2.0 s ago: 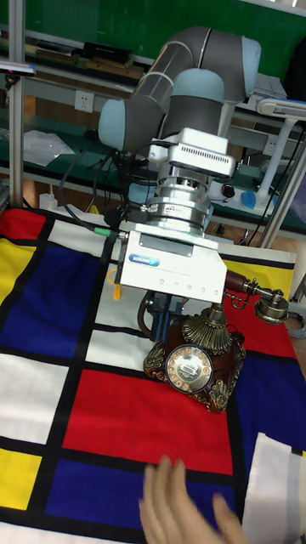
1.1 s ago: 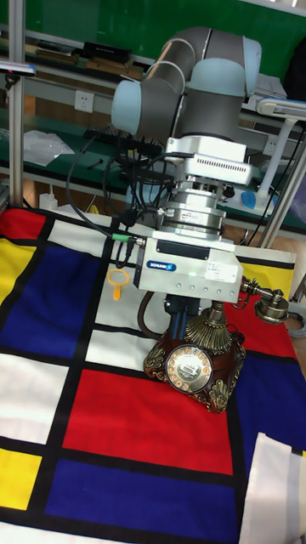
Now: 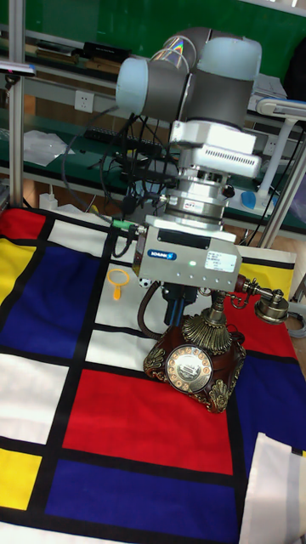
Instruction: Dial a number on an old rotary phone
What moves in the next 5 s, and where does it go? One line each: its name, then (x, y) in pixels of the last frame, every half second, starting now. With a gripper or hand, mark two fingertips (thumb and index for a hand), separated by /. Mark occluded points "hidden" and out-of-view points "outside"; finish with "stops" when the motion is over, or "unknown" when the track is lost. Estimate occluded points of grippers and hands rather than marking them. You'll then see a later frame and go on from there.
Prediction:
wooden stick: hidden hidden hidden (169, 349) (168, 342) (167, 335) (167, 330) (166, 327) stops
robot gripper: (170, 325)/(176, 326) (170, 329)/(177, 330) (170, 332)/(178, 333) (171, 336)/(179, 337) (167, 337)/(178, 337) (164, 337)/(177, 338) (162, 338)/(175, 338) (161, 338)/(171, 338) stops
human hand: outside outside outside (165, 378)/(161, 363) (165, 370)/(159, 354) (165, 362)/(158, 345) (164, 356)/(157, 339) (163, 353)/(155, 336) (165, 353)/(155, 335) (167, 353)/(154, 334) (154, 370)/(144, 351)

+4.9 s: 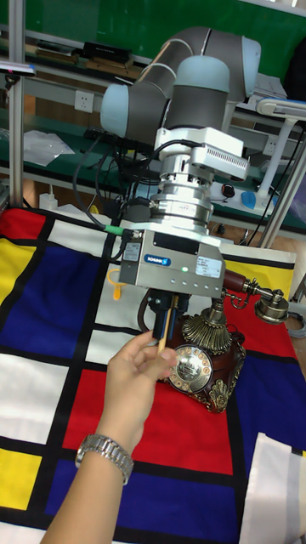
wooden stick: (166, 328) (167, 320) (168, 307) (167, 290) (160, 284) (152, 278) (147, 286) (157, 310) (168, 334) hidden hidden
robot gripper: (160, 339)/(169, 339) (162, 326)/(170, 326) (163, 311)/(171, 311) (163, 296)/(171, 295) (155, 290)/(163, 289) (148, 284)/(155, 283) (142, 292)/(150, 290) (153, 315)/(160, 312) (164, 338)/(171, 335) (168, 346)/(174, 342) (166, 345)/(173, 340)
human hand: (168, 353)/(154, 334) (99, 436)/(106, 420) (57, 485)/(76, 472) outside outside outside outside outside outside outside outside

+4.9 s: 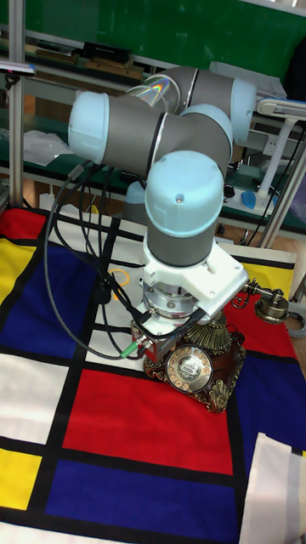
robot gripper: (166, 345)/(173, 340) (167, 344)/(173, 339) (167, 343)/(173, 338) (170, 346)/(176, 341) (178, 355)/(184, 350) (181, 359)/(186, 353) (180, 358)/(185, 352) (182, 357)/(187, 351) (185, 356)/(190, 350) stops

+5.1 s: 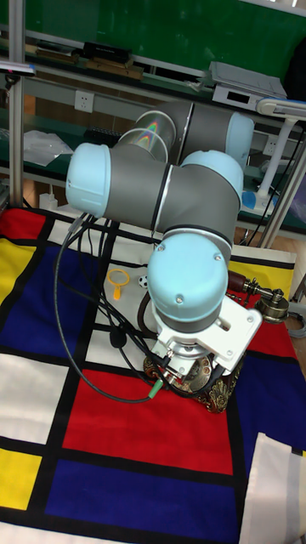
robot gripper: (185, 356)/(190, 350) (186, 357)/(191, 351) (187, 358)/(192, 352) (188, 358)/(193, 352) (189, 358)/(194, 352) (190, 359)/(195, 354) (191, 361)/(196, 355) (194, 363)/(198, 357) (196, 364)/(200, 358) (198, 366)/(202, 360) (199, 369)/(203, 362)

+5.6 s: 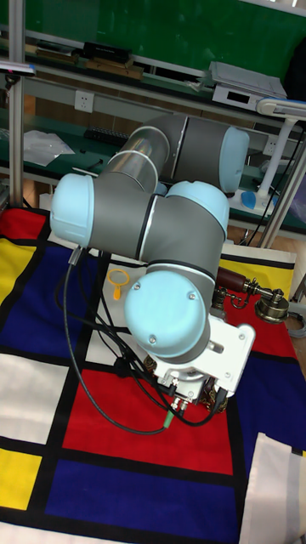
robot gripper: (201, 371)/(204, 365) (201, 373)/(204, 367) (201, 376)/(204, 369) (200, 378)/(203, 371) (199, 379)/(202, 373) (197, 381)/(201, 375) (196, 384)/(200, 378) (194, 386)/(198, 379) (192, 388)/(197, 381) (189, 390)/(194, 384) (189, 391)/(193, 385)

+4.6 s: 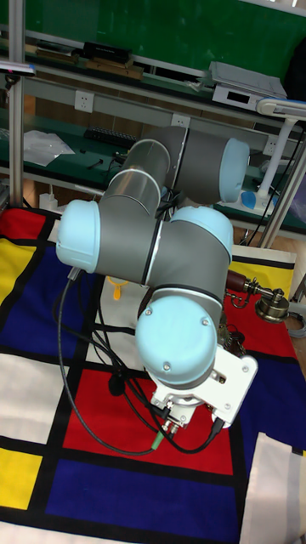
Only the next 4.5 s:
robot gripper: (189, 391)/(193, 385) (189, 391)/(193, 385) (192, 387)/(197, 381) (193, 377)/(198, 371) (192, 362)/(198, 357) (187, 352)/(193, 347) (181, 344)/(187, 339) (179, 342)/(185, 337) (177, 339)/(183, 335) (181, 349)/(186, 344)

